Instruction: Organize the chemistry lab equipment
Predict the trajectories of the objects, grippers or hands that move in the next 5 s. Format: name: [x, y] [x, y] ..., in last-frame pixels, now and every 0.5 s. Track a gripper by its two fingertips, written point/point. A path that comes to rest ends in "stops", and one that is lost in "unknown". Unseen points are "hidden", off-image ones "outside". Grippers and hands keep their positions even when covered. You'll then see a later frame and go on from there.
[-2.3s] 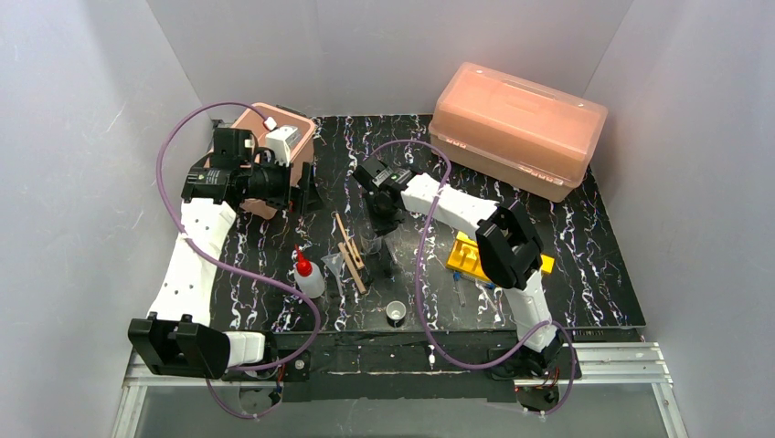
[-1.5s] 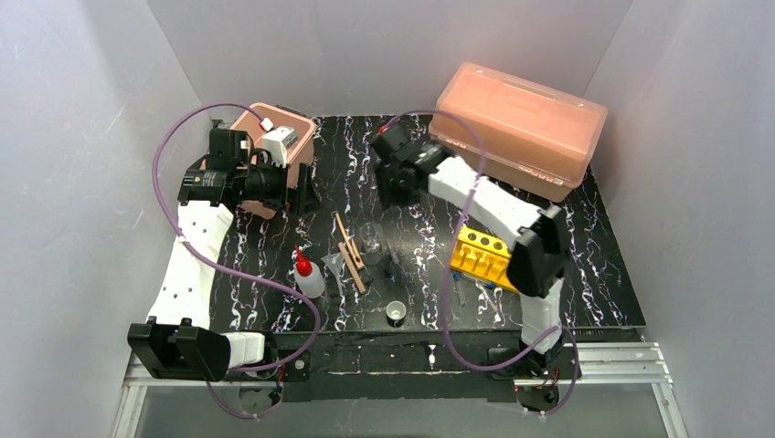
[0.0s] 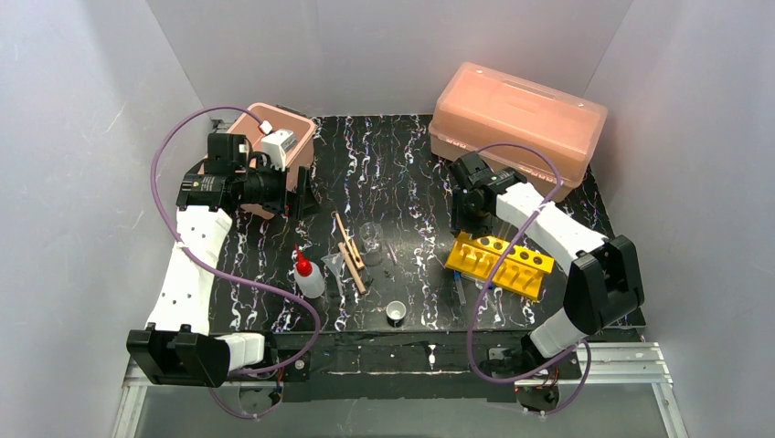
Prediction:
yellow test tube rack: [500, 265] [492, 251] [478, 228] [466, 208] stops
robot's right gripper: [456, 234]/[474, 236] [454, 231]/[469, 232] [438, 202]/[451, 203] [423, 180]/[438, 181] [423, 164]/[444, 165] [476, 283]/[502, 291] [478, 294]/[502, 303] [477, 287]/[500, 295] [478, 287]/[495, 293] [477, 286]/[490, 291] [477, 286]/[484, 289]

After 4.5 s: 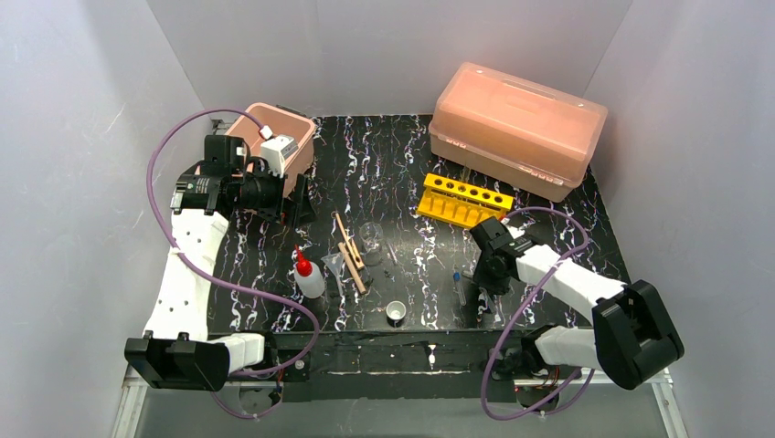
large glass test tube: [490, 304] [482, 305] [477, 307] [472, 309] [470, 295] [450, 246] [406, 203] [375, 194] [369, 196] stops
robot's left gripper: [291, 204]/[317, 218] [289, 204]/[316, 218] [289, 204]/[316, 219] [289, 204]/[316, 219] [289, 204]/[316, 219] [327, 205]/[344, 215] [374, 208]/[383, 222] [380, 207]/[388, 218] [380, 207]/[385, 214] stops
robot's right gripper: [477, 286]/[489, 291] [477, 286]/[484, 289] [470, 291]/[481, 295] [474, 299]/[481, 301] [473, 292]/[478, 293] [453, 223]/[458, 224] [394, 192]/[398, 192] [370, 188]/[374, 188] stops

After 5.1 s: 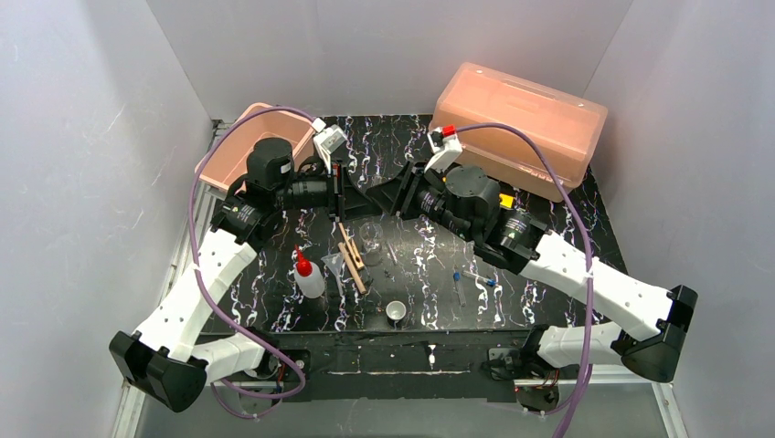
large glass test tube: [364, 195] [364, 195] [385, 196] hidden hidden hidden hidden hidden hidden hidden hidden
robot's left gripper: [381, 208]/[381, 210] [379, 209]/[380, 210] [370, 204]/[383, 222] [340, 193]/[357, 204] [332, 200]/[351, 211] stops
robot's right gripper: [369, 188]/[378, 188] [368, 180]/[376, 180] [385, 176]/[391, 175] [463, 190]/[469, 190] [508, 193]/[514, 194] [487, 186]/[493, 187] [483, 185]/[489, 185] [484, 191]/[489, 191] stops

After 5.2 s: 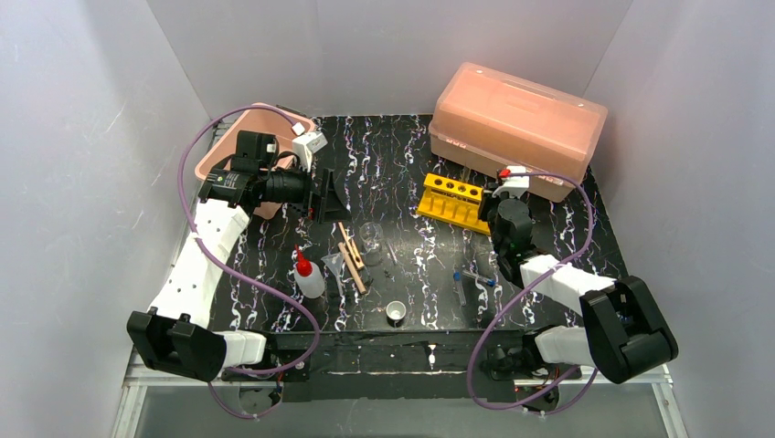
robot's left gripper: [332, 204]/[351, 217] [331, 206]/[350, 218] [331, 206]/[350, 218] [331, 206]/[350, 218] [331, 205]/[350, 218] [331, 205]/[350, 218] [330, 205]/[350, 218] [330, 205]/[349, 219] [328, 218]/[347, 233] stops
robot's right gripper: [486, 189]/[492, 189] [486, 187]/[491, 187] [485, 188]/[491, 189] [485, 189]/[490, 189] [483, 190]/[491, 191] [479, 193]/[495, 194] [486, 176]/[501, 178] [467, 184]/[483, 185] [400, 230]/[415, 226] [384, 241]/[397, 236] [390, 247]/[401, 244]

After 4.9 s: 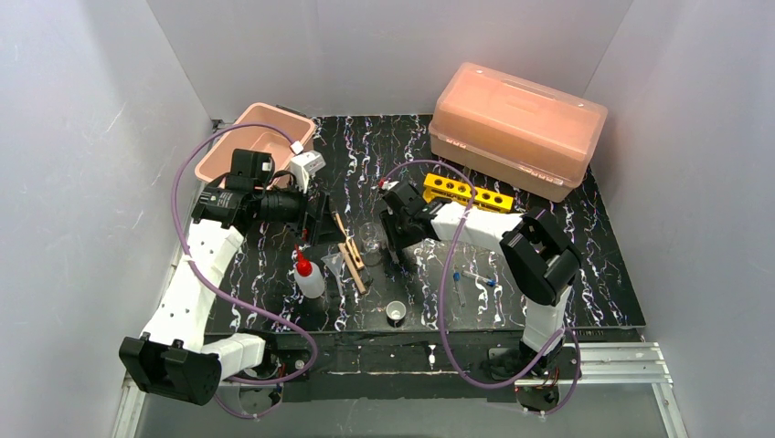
slim glass test tube: [391, 252] [394, 252] [398, 231] [378, 211] [351, 208] [343, 204] [337, 204] [334, 207] [333, 211] [333, 209] [348, 203]
robot's left gripper: [327, 221]/[345, 238] [325, 221]/[344, 238] [325, 218]/[344, 235] [335, 214]/[350, 231] [344, 213]/[355, 230] [346, 213]/[351, 222] [348, 219]/[349, 221] stops
robot's right gripper: [390, 247]/[401, 243] [391, 249]/[399, 247] [399, 236]/[401, 236] [381, 208]/[382, 207] [351, 208]/[353, 207] [340, 203]/[342, 202] [337, 204]/[340, 201] [331, 195]/[337, 190] [326, 194]/[330, 191] [329, 205]/[336, 198] [330, 204]/[336, 199]

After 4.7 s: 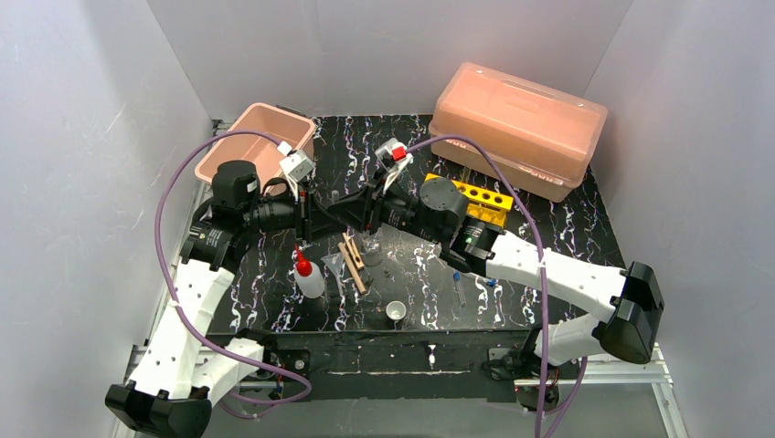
slim glass test tube: [333, 208] [358, 200] [383, 193] [417, 194] [450, 197] stops
robot's left gripper: [345, 223]/[346, 225] [345, 223]/[347, 225] [334, 207]/[350, 231] [329, 208]/[348, 228] [328, 207]/[347, 228] stops
robot's right gripper: [330, 204]/[335, 200] [331, 202]/[334, 199] [364, 190]/[368, 187] [443, 180]/[447, 179] [448, 179]/[451, 179] [445, 180]/[448, 180] [445, 180]/[449, 179] [445, 181]/[449, 181] [446, 184]/[449, 183] [442, 187]/[452, 185] [441, 177]/[453, 174]

